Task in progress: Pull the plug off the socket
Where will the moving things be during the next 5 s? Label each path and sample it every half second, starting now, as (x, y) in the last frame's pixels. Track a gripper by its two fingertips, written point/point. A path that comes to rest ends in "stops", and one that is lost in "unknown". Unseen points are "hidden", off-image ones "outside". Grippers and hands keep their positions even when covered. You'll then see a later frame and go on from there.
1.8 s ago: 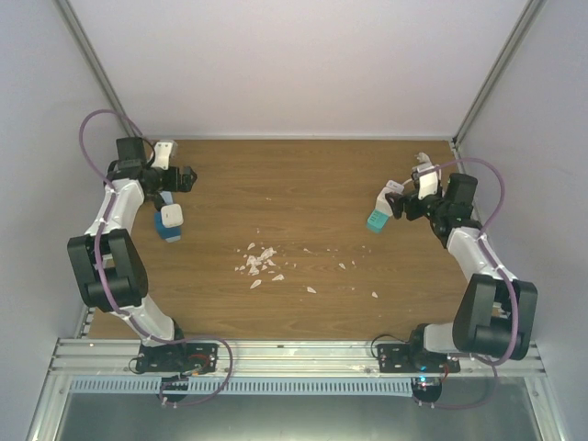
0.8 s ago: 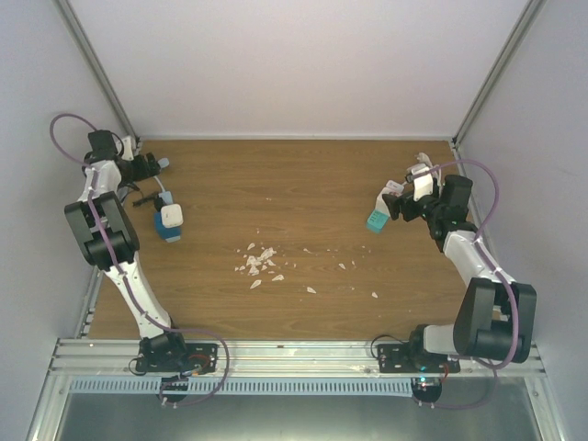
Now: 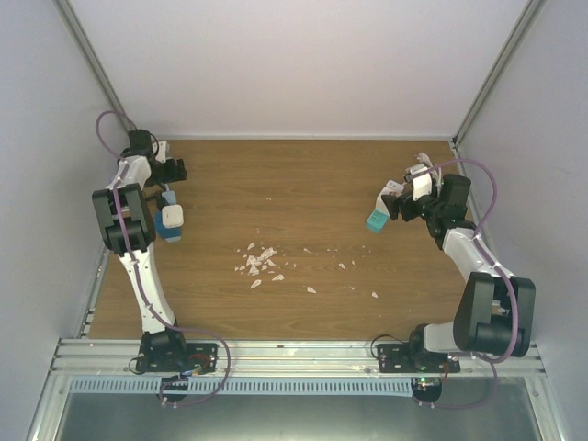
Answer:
light blue power strip: (171, 217) (179, 217) (193, 217) (210, 220) (235, 232) (265, 246) (281, 253) (290, 258) stops
white square plug: (173, 216) (175, 218) (182, 219) (187, 218) hidden hidden hidden hidden (269, 244) stops
dark blue cube adapter: (168, 224) (171, 225) (178, 225) (186, 223) hidden hidden hidden hidden (273, 242) stops
small black power adapter: (162, 202) (172, 202) (189, 204) (211, 211) (240, 225) (268, 238) (286, 246) (297, 250) stops
robot's left gripper: (161, 179)/(187, 174) (188, 178)/(209, 177) (218, 183)/(231, 186) (251, 198)/(254, 200) (286, 230)/(288, 233) (324, 260)/(326, 263) (345, 273)/(346, 274) (358, 271)/(363, 284) (338, 239)/(341, 261) (262, 195)/(271, 216) (232, 199)/(248, 223)
robot's right gripper: (382, 197)/(410, 183) (381, 198)/(409, 184) (381, 198)/(408, 185) (382, 198)/(409, 184) (385, 195)/(413, 181) (395, 193)/(424, 179) (401, 192)/(430, 179) (402, 191)/(432, 178) (394, 186)/(424, 170) (334, 208)/(352, 183) (292, 243)/(304, 213)

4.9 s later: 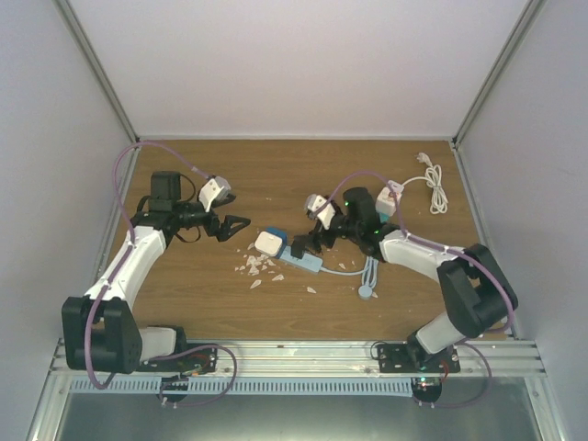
light blue power strip: (292, 257) (292, 257) (292, 257) (293, 258) (296, 260) (304, 262) (306, 262) stops
white square plug: (268, 243) (268, 243) (268, 243) (269, 246) (273, 249) (281, 252) (283, 252) (284, 250) stops
dark blue cube adapter: (273, 242) (273, 242) (273, 242) (273, 243) (277, 246) (284, 248) (285, 251) (286, 254) (286, 256) stops
robot's left gripper: (233, 198)/(249, 221) (232, 197)/(247, 225) (234, 203)/(245, 235) (240, 217)/(246, 252) (266, 231)/(264, 266) (275, 239)/(274, 267) (280, 241)/(280, 255) (281, 241)/(281, 253) stops
robot's right gripper: (295, 237)/(308, 208) (280, 257)/(291, 226) (275, 255)/(285, 228) (275, 253)/(282, 233) (282, 260)/(286, 239) (287, 262)/(290, 241) (288, 263)/(291, 241) (290, 266)/(293, 244) (290, 269)/(293, 241) (289, 265)/(292, 243) (289, 263)/(290, 246)

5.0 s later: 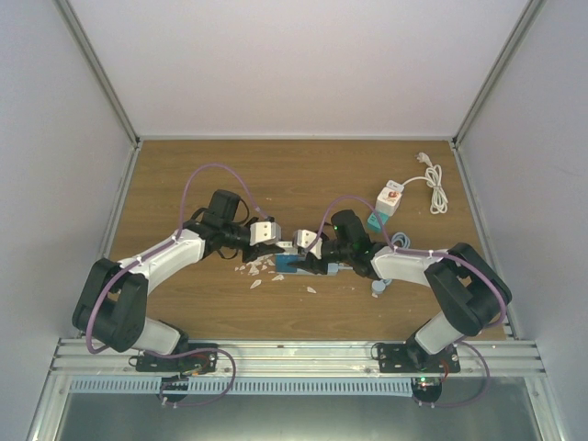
white square plug: (284, 246) (284, 243) (283, 238) (279, 229) (276, 221) (276, 219) (275, 218) (273, 216) (273, 213) stops
robot's left gripper: (283, 244)/(283, 250) (284, 242)/(284, 248) (284, 235)/(284, 241) (273, 224)/(274, 230) (270, 216)/(269, 222) (269, 214)/(268, 220) (268, 214)/(267, 219) (267, 213)/(266, 218) stops
robot's right gripper: (289, 263)/(290, 246) (289, 263)/(290, 247) (289, 265)/(291, 243) (290, 251)/(294, 223) (294, 225)/(301, 196) (287, 223)/(293, 186) (281, 230)/(284, 192) (278, 228)/(282, 191) (276, 224)/(283, 189) (271, 224)/(278, 188) (271, 220)/(279, 186)

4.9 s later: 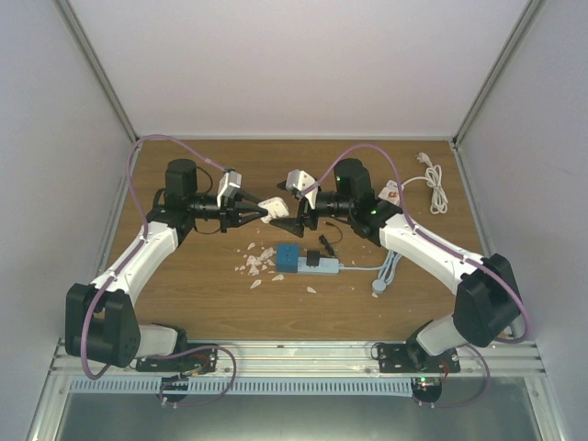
white square plug: (274, 209) (273, 214) (276, 212) (270, 205) (245, 178) (208, 160) hidden hidden hidden hidden (171, 170)
robot's left gripper: (267, 207)/(267, 212) (268, 212)/(267, 217) (272, 211)/(272, 217) (269, 205)/(270, 210) (244, 180)/(246, 185) (205, 159)/(209, 162) (179, 150)/(184, 153) (167, 157)/(171, 160) (166, 162)/(171, 167) (166, 159)/(185, 174) (177, 139)/(201, 160)
robot's right gripper: (271, 222)/(278, 187) (272, 220)/(280, 186) (275, 217)/(283, 183) (276, 206)/(286, 172) (284, 200)/(296, 162) (294, 224)/(303, 189) (306, 225)/(315, 192) (307, 228)/(315, 195) (307, 228)/(315, 196) (307, 230)/(315, 197) (311, 239)/(316, 204)

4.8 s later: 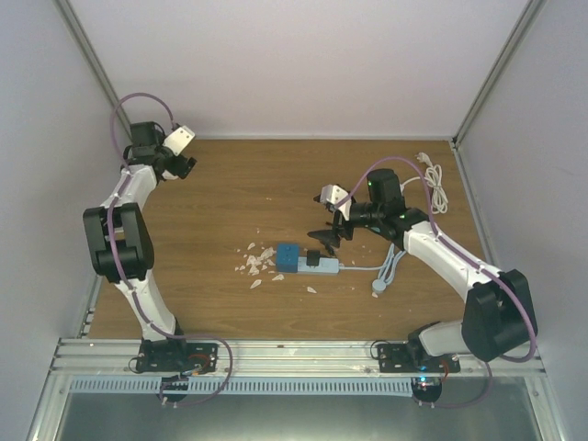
small black power adapter: (313, 258) (313, 258) (313, 258) (313, 258) (313, 258) (312, 258) (309, 258) (306, 258) (304, 258) stops
robot's left gripper: (168, 140)/(193, 160) (199, 144)/(219, 169) (273, 212)/(274, 245) (282, 235)/(280, 266) (288, 243)/(284, 274) (290, 247)/(288, 269) (286, 248)/(285, 267) (283, 249)/(282, 270) (281, 247)/(281, 266) (280, 248)/(279, 268) (278, 244)/(278, 263)
robot's right gripper: (309, 234)/(315, 200) (318, 258)/(321, 222) (318, 268)/(317, 236) (311, 266)/(310, 242) (309, 265)/(309, 250) (308, 262)/(308, 254) (305, 263)/(305, 254) (302, 263)/(301, 254) stops

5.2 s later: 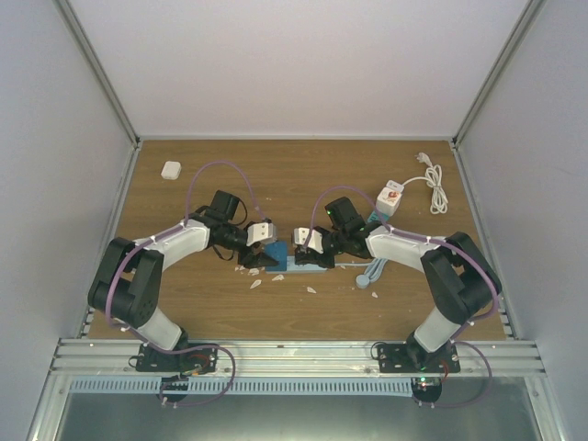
dark blue cube adapter: (276, 256) (274, 249) (254, 206) hidden hidden hidden hidden hidden hidden hidden (192, 172)
robot's left gripper: (278, 244)/(278, 263) (280, 240)/(277, 261) (254, 198)/(256, 220) (231, 164)/(231, 185) (211, 166)/(204, 184) (199, 161)/(190, 177) (199, 165)/(189, 181) (202, 159)/(188, 182) (211, 146)/(202, 173) (231, 160)/(232, 191) (276, 210)/(277, 239)
robot's right gripper: (298, 261)/(297, 253) (298, 262)/(297, 253) (298, 262)/(297, 253) (298, 262)/(297, 253) (298, 261)/(297, 253) (298, 261)/(297, 253) (298, 261)/(297, 253) (298, 261)/(297, 253) (297, 262)/(297, 252) (300, 271)/(300, 248) (310, 267)/(311, 242)

